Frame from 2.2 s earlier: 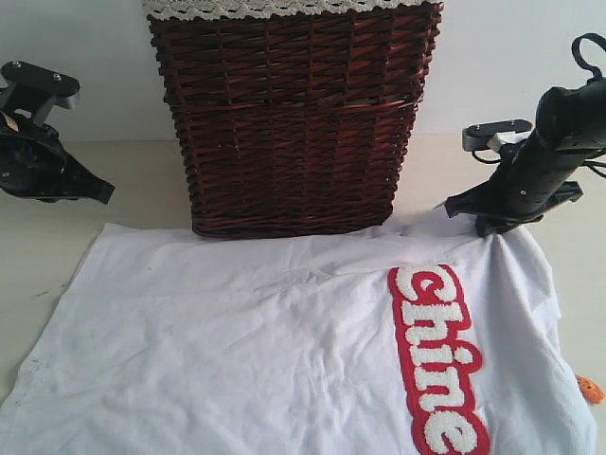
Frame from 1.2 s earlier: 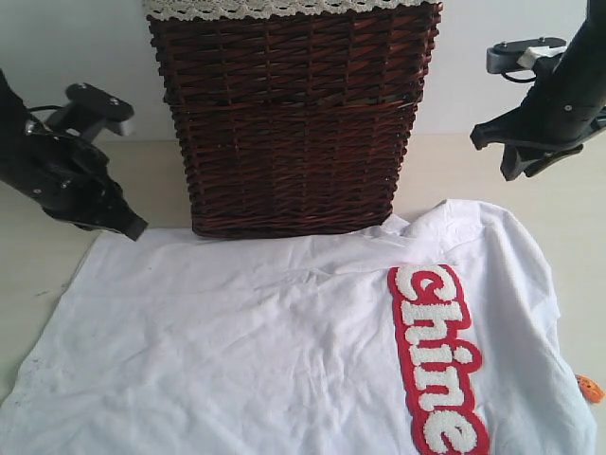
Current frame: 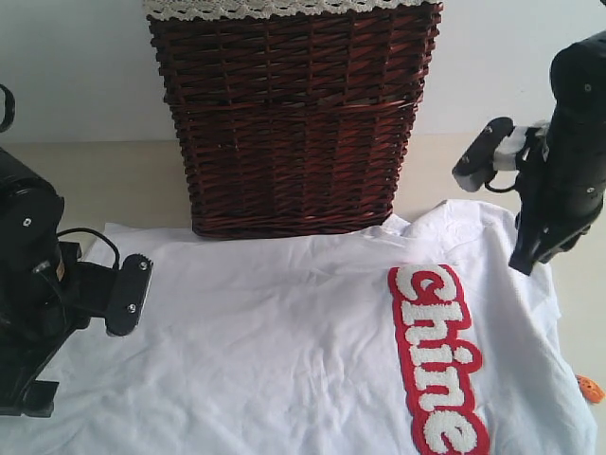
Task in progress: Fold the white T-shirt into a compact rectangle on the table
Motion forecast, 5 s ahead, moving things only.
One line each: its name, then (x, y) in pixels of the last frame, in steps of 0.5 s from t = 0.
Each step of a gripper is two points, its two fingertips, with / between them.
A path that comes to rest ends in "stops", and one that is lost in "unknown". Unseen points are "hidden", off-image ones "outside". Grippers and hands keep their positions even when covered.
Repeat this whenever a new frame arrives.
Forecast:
white T-shirt with red lettering: (309, 351) (309, 351) (309, 351) (309, 350) (313, 349) (316, 348) (319, 347) (322, 346) (325, 345) (329, 344) (333, 343)
robot's left gripper: (80, 319)/(46, 412) (90, 310)/(58, 403) (93, 312)/(64, 405) (100, 309)/(75, 402) (105, 308)/(82, 400) (108, 305)/(86, 397) (109, 304)/(89, 396) (113, 307)/(96, 399) (113, 306)/(97, 398) (116, 303)/(100, 395) (120, 310)/(110, 402)
robot's right gripper: (533, 259)/(545, 240) (557, 333)/(554, 296) (552, 308)/(552, 307) (538, 339)/(538, 339) (580, 310)/(580, 309) (572, 300)/(572, 300) (571, 361)/(591, 338) (578, 424)/outside (567, 326)/(570, 326) (564, 371)/(603, 343) (516, 360)/(545, 346)

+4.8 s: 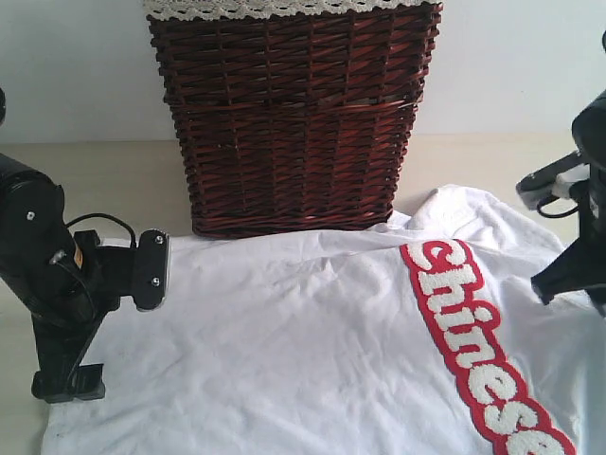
white T-shirt with red lettering: (333, 343) (333, 343) (333, 343) (332, 344) (316, 345) (295, 347) (294, 347) (294, 347) (294, 347) (296, 348) (299, 348)
robot's left gripper: (116, 303)/(101, 394) (155, 294)/(153, 385) (175, 299)/(182, 338) (120, 412)/(119, 412) (45, 381)/(45, 382) (55, 351)/(55, 351) (72, 320)/(72, 321) (77, 318)/(77, 318) stops
robot's right gripper: (594, 313)/outside (501, 306)/(528, 294) (513, 295)/(514, 295) (513, 297)/(514, 297) (513, 297)/(514, 297) (560, 359)/(579, 336) (517, 358)/(525, 351) (470, 326)/(496, 315) (518, 340)/(548, 327) (500, 389)/(532, 378) (567, 322)/(569, 321)

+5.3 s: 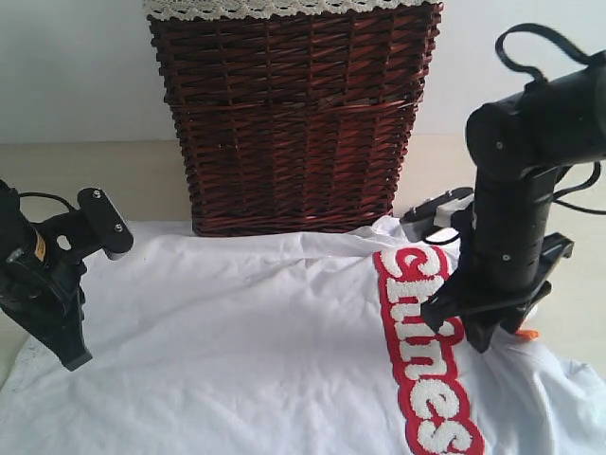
white T-shirt with red lettering: (301, 349) (307, 347) (308, 346) (309, 346) (309, 346) (311, 345) (312, 345) (314, 344) (306, 345) (297, 345) (297, 345)
robot's left gripper: (80, 318)/(80, 319) (80, 319)/(80, 319) (81, 314)/(81, 315) (82, 314)/(83, 314) (84, 314)/(84, 314) (84, 313)/(85, 313) (84, 313)/(85, 313) (223, 355)/(224, 356) (158, 362)/(158, 363) (147, 356)/(148, 356) (147, 356)/(147, 356)
robot's right gripper: (475, 348)/(507, 330) (499, 376)/(533, 352) (540, 299)/(583, 286) (542, 303)/(581, 320) (513, 304)/(547, 325) (537, 294)/(540, 296) (598, 263)/outside (529, 247)/(530, 247) (547, 253)/(548, 253) (554, 346)/(554, 346) (550, 359)/(550, 359)

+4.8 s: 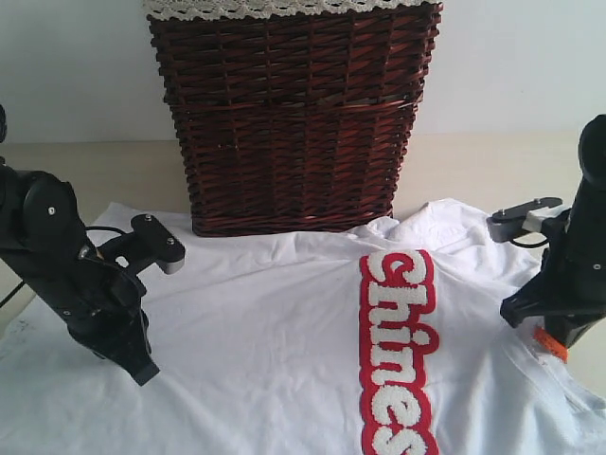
white T-shirt with red lettering: (297, 345) (297, 345) (297, 345) (297, 345) (305, 346) (314, 345) stops
robot's left gripper: (147, 356)/(147, 356) (147, 352)/(147, 353) (150, 344)/(151, 345) (151, 341)/(152, 341) (151, 341)/(152, 341) (147, 348)/(147, 349) (144, 346)/(144, 346) (147, 339)/(147, 340) stops
robot's right gripper: (556, 347)/(556, 346) (547, 322)/(547, 322) (567, 389)/(567, 389) (525, 372)/(525, 372) outside (602, 355)/(602, 354) outside (599, 365)/outside outside (600, 355)/(590, 276) outside

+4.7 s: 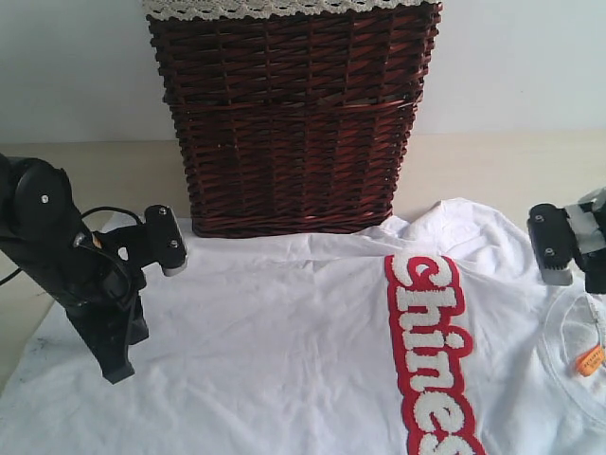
robot's left gripper: (147, 337)/(147, 337) (148, 337)/(148, 337) (152, 328)/(152, 328) (154, 326)/(154, 327) (130, 335)/(130, 335) (53, 310)/(18, 397) (63, 315)/(29, 404) (59, 305)/(28, 394) (62, 308)/(25, 397) (42, 350)/(38, 358) (43, 349)/(40, 354)
robot's right gripper: outside/(596, 297) outside/(604, 285) outside/(600, 298) outside/(593, 308) outside/(590, 299) outside/(590, 298) outside/(590, 298) outside/(590, 297) (599, 377)/(584, 295) stops

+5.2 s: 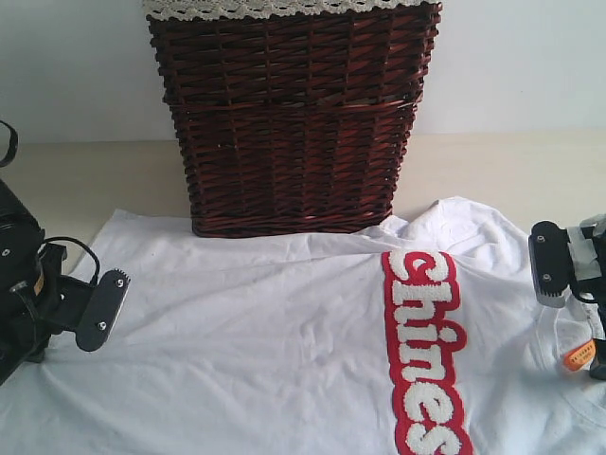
white T-shirt with red lettering: (312, 343) (312, 343) (312, 341) (312, 341) (312, 341) (313, 323) (311, 282) (290, 258) (307, 185) (283, 290) (311, 229)
robot's left gripper: (43, 349)/(41, 354) (43, 349)/(41, 354) (43, 348)/(41, 354) (45, 348)/(43, 354) (77, 319)/(76, 325) (28, 225)/(31, 229) outside outside stops
robot's right gripper: (595, 376)/(582, 295) (596, 375)/(583, 296) (591, 338)/(591, 333) (592, 339)/(592, 334) (592, 321)/(592, 317) outside outside outside outside outside outside

